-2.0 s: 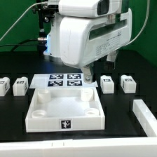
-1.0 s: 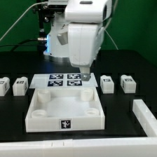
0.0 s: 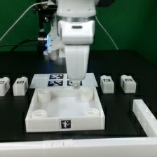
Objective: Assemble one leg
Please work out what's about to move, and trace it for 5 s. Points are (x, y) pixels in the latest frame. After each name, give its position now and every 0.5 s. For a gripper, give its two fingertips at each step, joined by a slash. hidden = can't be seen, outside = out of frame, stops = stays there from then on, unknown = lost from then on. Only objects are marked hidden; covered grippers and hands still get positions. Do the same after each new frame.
white square tabletop: (65, 109) (64, 110) (62, 110) (63, 111) (73, 113) (93, 118) (104, 122) stops
gripper: (75, 88)/(74, 77) (67, 102)/(68, 90) (67, 98)/(67, 94) (67, 97)/(67, 95) (67, 97)/(67, 96) (97, 102)/(97, 101) (101, 106)/(101, 105) (101, 109)/(100, 103) (102, 113)/(99, 99) (102, 113)/(99, 99) (109, 91)/(113, 80)

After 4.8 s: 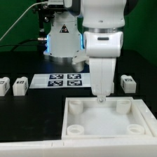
white table leg with tags: (128, 84) (128, 84) (128, 84) (128, 84) (128, 84) (128, 84) (128, 84) (129, 84) (130, 84) (130, 84) (130, 75)
gripper: (102, 100)/(102, 88) (122, 85)/(136, 77) (123, 83)/(146, 78) (128, 81)/(151, 78) (119, 79)/(141, 78) (119, 80)/(141, 79) (120, 80)/(142, 80) (121, 83)/(142, 84) (126, 83)/(136, 84) (126, 83)/(136, 84) (125, 79)/(135, 78)

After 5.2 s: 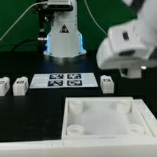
white table leg with tags: (131, 69) (129, 57) (134, 60) (133, 63) (138, 65) (134, 83) (138, 99) (140, 107) (139, 112) (140, 114) (140, 115)
gripper: (126, 73)/(136, 72) (123, 58)/(135, 57) (128, 59)/(140, 57) (126, 60)/(139, 58) (131, 62)/(145, 60) (123, 83)/(138, 81) (130, 98)/(145, 95) (134, 104)/(148, 100) (131, 110)/(145, 107) (131, 112)/(148, 108) (123, 113)/(155, 106)

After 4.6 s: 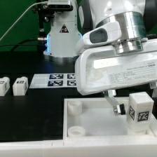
gripper: (126, 113)/(152, 107) (123, 113)/(155, 106) (123, 114)/(155, 107) (127, 106)/outside (124, 114)/(156, 103) (126, 115)/(156, 104) (134, 111)/(150, 107) (132, 109)/(149, 111) (136, 106)/(148, 111) (142, 106)/(148, 113) (133, 102)/outside

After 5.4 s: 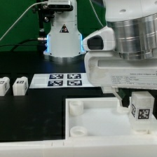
gripper: (130, 106)/outside (128, 109)/outside (134, 107)/(152, 107) (132, 107)/(145, 112) (138, 105)/(144, 112) (130, 105)/outside (124, 110)/outside (127, 110)/(155, 108) (134, 108)/(149, 111) (145, 107)/(149, 114) (141, 105)/(154, 117)

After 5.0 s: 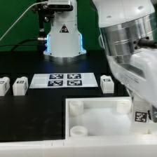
gripper: (141, 105)/(154, 117) (130, 108)/outside (126, 113)/outside (133, 112)/(151, 112) (135, 110)/(146, 116) (144, 109)/(146, 117) (139, 106)/(150, 121) (128, 108)/outside (127, 110)/outside (135, 110)/(151, 112) (144, 108)/(153, 115)

